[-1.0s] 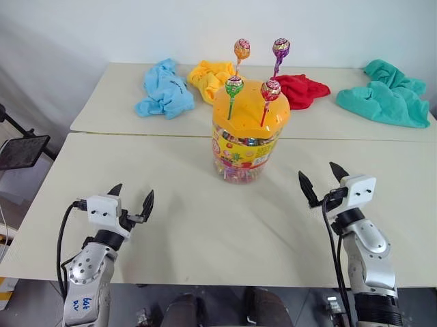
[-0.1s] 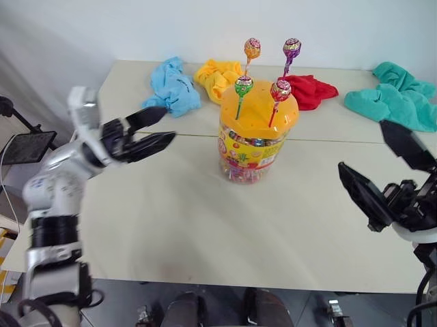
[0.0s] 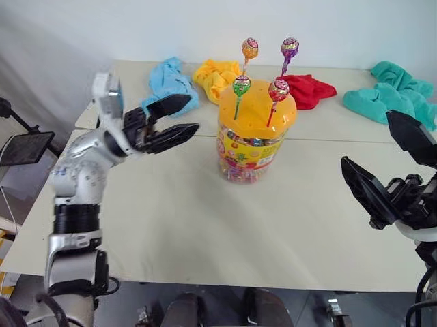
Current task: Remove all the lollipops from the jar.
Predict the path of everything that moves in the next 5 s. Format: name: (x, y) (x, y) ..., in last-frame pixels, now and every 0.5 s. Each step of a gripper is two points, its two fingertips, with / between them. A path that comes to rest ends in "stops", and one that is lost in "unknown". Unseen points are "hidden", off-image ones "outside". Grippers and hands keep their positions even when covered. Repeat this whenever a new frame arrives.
green lollipop: (240, 94) (240, 94) (242, 89) (161, 142) (135, 203) (145, 181) hidden hidden (136, 174) (141, 172) (141, 172)
orange lollipop: (248, 55) (249, 55) (251, 55) (254, 56) (253, 56) (270, 57) (253, 55) (208, 85) (163, 116) (154, 199) (158, 201)
red lollipop: (276, 99) (277, 99) (279, 99) (282, 99) (281, 99) (298, 99) (281, 98) (278, 99) (274, 99) (281, 100) (281, 99)
purple lollipop: (287, 56) (289, 56) (291, 56) (294, 55) (293, 55) (311, 57) (292, 54) (289, 54) (285, 55) (291, 55) (290, 52)
left gripper: (191, 97)/(200, 125) (232, 87)/(242, 110) (241, 93)/(245, 97) (161, 144)/(164, 146) (135, 202)/(137, 204) (161, 99)/(169, 112) (242, 62)/(251, 72) (204, 92)/(210, 97) (165, 122)/(168, 123) (154, 201)/(156, 204) (139, 160)/(153, 181)
right gripper: (343, 157)/(388, 111) (335, 168)/(380, 131) (337, 168)/(382, 131) (303, 228)/(312, 175) (296, 230)/(299, 179) (335, 142)/(361, 107) (341, 140)/(372, 110) (321, 171)/(342, 130) (300, 201)/(311, 151) (293, 228)/(292, 181) (281, 143)/(298, 110)

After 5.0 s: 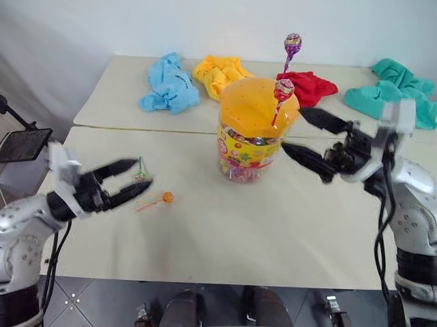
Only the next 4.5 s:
orange lollipop: (158, 201) (154, 202) (154, 202) (151, 203) (150, 204) (153, 203) (152, 203) (152, 203) (149, 204) (147, 204)
red lollipop: (281, 99) (294, 82) (314, 61) (346, 173) (349, 215) (348, 222) (348, 223) (350, 223) (346, 220) (344, 219)
purple lollipop: (290, 52) (286, 54) (286, 55) (279, 55) (277, 55) (284, 53) (285, 48) (355, 104) (377, 172) (377, 193)
left gripper: (139, 160)/(153, 181) (154, 132)/(165, 155) (173, 120)/(184, 145) (193, 153)/(197, 187) (168, 124)/(177, 147) (158, 107)/(170, 123) (156, 103)/(168, 119) (186, 149)/(193, 178) (189, 164)/(195, 196) (178, 161)/(186, 191)
right gripper: (281, 143)/(298, 110) (282, 108)/(294, 90) (293, 84)/(297, 82) (344, 186)/(347, 182) (336, 137)/(348, 124) (280, 82)/(301, 67) (269, 66)/(279, 60) (347, 117)/(351, 114) (366, 169)/(376, 155) (354, 173)/(375, 145)

